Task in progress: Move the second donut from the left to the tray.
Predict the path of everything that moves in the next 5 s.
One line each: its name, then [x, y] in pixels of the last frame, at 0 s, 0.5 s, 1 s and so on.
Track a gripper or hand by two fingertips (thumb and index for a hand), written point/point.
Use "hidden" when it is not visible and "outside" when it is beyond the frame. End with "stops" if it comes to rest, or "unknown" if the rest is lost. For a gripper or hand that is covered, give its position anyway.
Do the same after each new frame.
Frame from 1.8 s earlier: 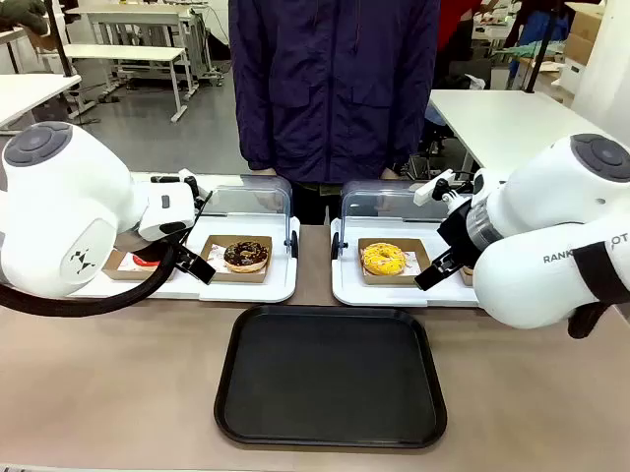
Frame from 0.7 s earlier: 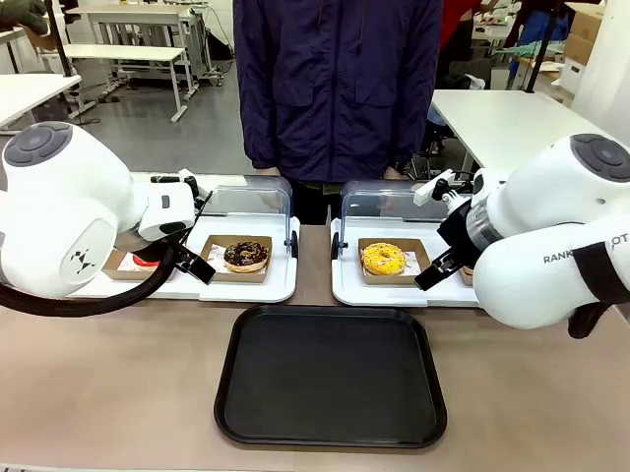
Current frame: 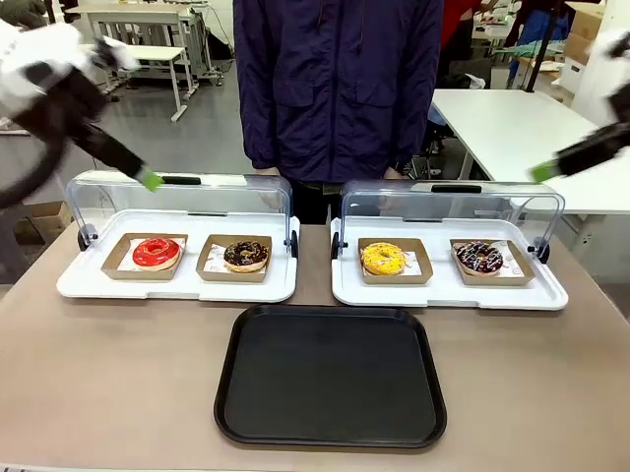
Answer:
robot's left gripper: [157, 187]/[133, 170] [30, 180]/[37, 159] [5, 186]/[18, 166] [16, 173]/[29, 154] stops
robot's right gripper: [566, 161]/[538, 176] outside outside outside outside stops

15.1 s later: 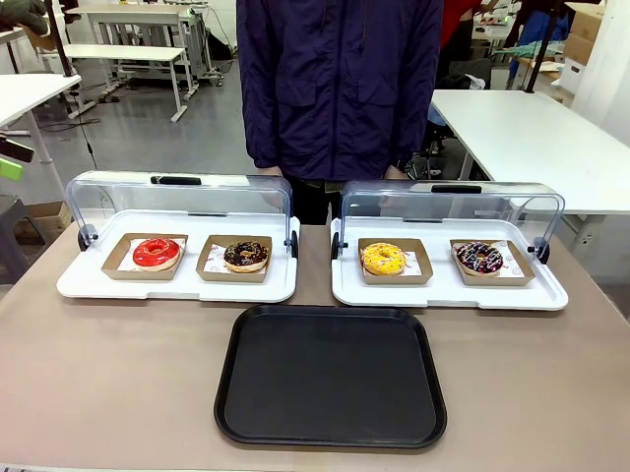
hand on the left: [283, 199]/[278, 208] [281, 197]/[276, 208] [261, 169]/[257, 191] [249, 153]/[245, 181] [248, 156]/[245, 182] [246, 158]/[244, 184] [246, 158]/[244, 184] [248, 154]/[245, 184] stops
hand on the right: [382, 200]/[387, 209] [382, 201]/[387, 210] [379, 201]/[384, 210] [375, 200]/[380, 210] [367, 197]/[372, 208] [359, 195]/[364, 206] [364, 196]/[369, 206] [387, 201]/[392, 211] [397, 201]/[402, 212] [394, 201]/[399, 211] [390, 200]/[395, 210]
robot's left gripper: [18, 174]/[30, 156] [18, 174]/[30, 156] [18, 174]/[30, 156] [18, 174]/[30, 156] [18, 174]/[30, 156] [18, 174]/[30, 156] [18, 174]/[30, 156] [56, 161]/[69, 140] [126, 180]/[144, 150] [160, 232]/[177, 202] [174, 246]/[190, 215]

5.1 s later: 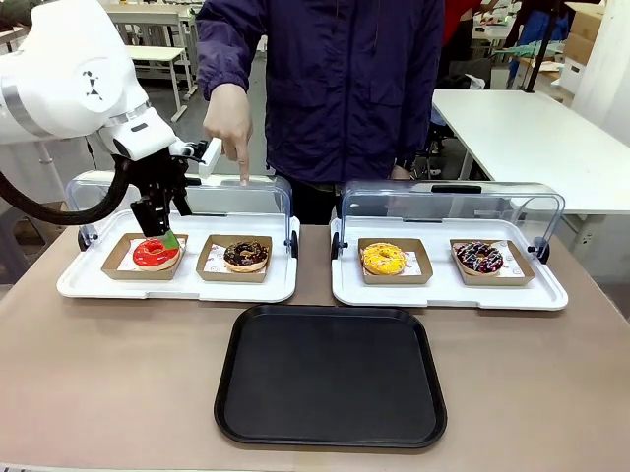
chocolate sprinkle donut in paper box: [236, 258] [236, 258] [236, 258] [236, 258] [236, 258] [236, 257] [236, 255] [235, 253] [232, 250] [229, 247] [232, 257]
hand on the left: [248, 152]/[245, 185] [247, 152]/[245, 185] [247, 152]/[245, 185] [248, 152]/[245, 185] [248, 152]/[245, 185] [248, 152]/[245, 185] [249, 152]/[245, 185] [255, 160]/[251, 189] [269, 179]/[264, 199] [283, 199]/[278, 208] [285, 199]/[279, 208]
robot's left gripper: [173, 245]/[189, 215] [187, 256]/[201, 223] [203, 275]/[211, 242] [210, 280]/[218, 250] [207, 284]/[215, 255] [211, 280]/[213, 274] [213, 277]/[213, 276] [213, 276]/[214, 275] [214, 276]/[214, 275] [203, 267]/[204, 266] [197, 277]/[197, 277]

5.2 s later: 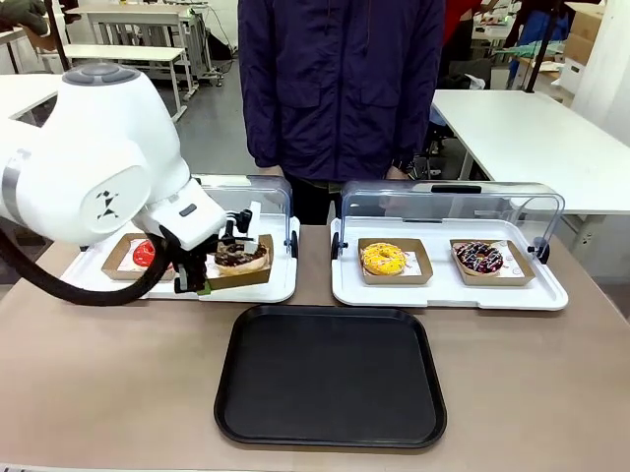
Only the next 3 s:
chocolate sprinkle donut in paper box: [233, 262] [275, 296] [317, 327] [336, 350] [338, 362] stops
robot's left gripper: [204, 288]/[205, 288] [244, 324]/[244, 323] [283, 356]/[284, 355] [302, 381]/[302, 379] [302, 396]/[302, 395] [301, 409]/[307, 367] [287, 385]/[292, 349]

